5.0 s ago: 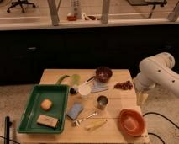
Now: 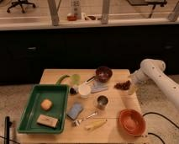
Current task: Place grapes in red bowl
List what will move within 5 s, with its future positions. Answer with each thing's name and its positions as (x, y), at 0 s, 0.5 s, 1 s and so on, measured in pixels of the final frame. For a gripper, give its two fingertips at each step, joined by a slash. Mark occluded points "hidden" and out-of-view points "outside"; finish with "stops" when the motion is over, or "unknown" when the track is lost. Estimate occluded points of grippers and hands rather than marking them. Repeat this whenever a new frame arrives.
bunch of purple grapes: (124, 86) (124, 86) (124, 86) (124, 86) (124, 86) (124, 86) (123, 86) (125, 85) (126, 84) (127, 84) (129, 83)
robot's right gripper: (129, 94)/(129, 79) (129, 96)/(129, 81) (129, 97)/(129, 82) (129, 98)/(129, 83) (128, 98)/(125, 82) (126, 97)/(121, 82) (125, 92)/(122, 83) (124, 88)/(124, 86) (125, 87)/(125, 86) (127, 84)/(127, 83) (131, 85)/(130, 84)

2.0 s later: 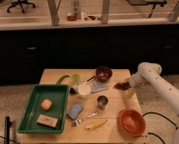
bunch of purple grapes: (124, 86) (124, 86) (123, 86) (125, 85) (126, 84) (127, 84) (129, 83) (129, 86) (129, 89) (130, 92) (130, 96)
robot's right gripper: (128, 98)/(125, 82) (126, 97)/(121, 82) (125, 92)/(122, 83) (124, 88)/(124, 86) (125, 87)/(125, 86) (127, 84)/(127, 83) (131, 85)/(130, 84) (133, 85)/(133, 84) (137, 88)/(137, 87) (139, 91)/(139, 90) (141, 96)/(140, 95)

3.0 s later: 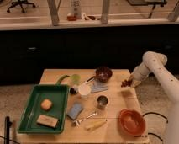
bunch of purple grapes: (129, 83) (129, 86) (129, 89) (130, 92) (130, 96) (130, 99) (130, 102) (130, 105) (130, 108) (131, 111) (131, 115)
robot's right gripper: (131, 85)/(130, 84) (133, 85)/(133, 84) (137, 88)/(137, 87) (139, 91)/(139, 90) (141, 96)/(140, 95) (140, 102)/(139, 101) (139, 107)/(138, 106) (137, 110)/(136, 109) (136, 113)/(135, 112) (135, 115)/(134, 113) (135, 117)/(133, 114)

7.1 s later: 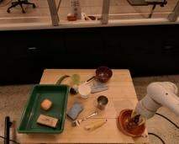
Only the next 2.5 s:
robot's right gripper: (139, 126)/(132, 118) (146, 131)/(128, 113) (146, 130)/(128, 112) (147, 130)/(128, 112) stops

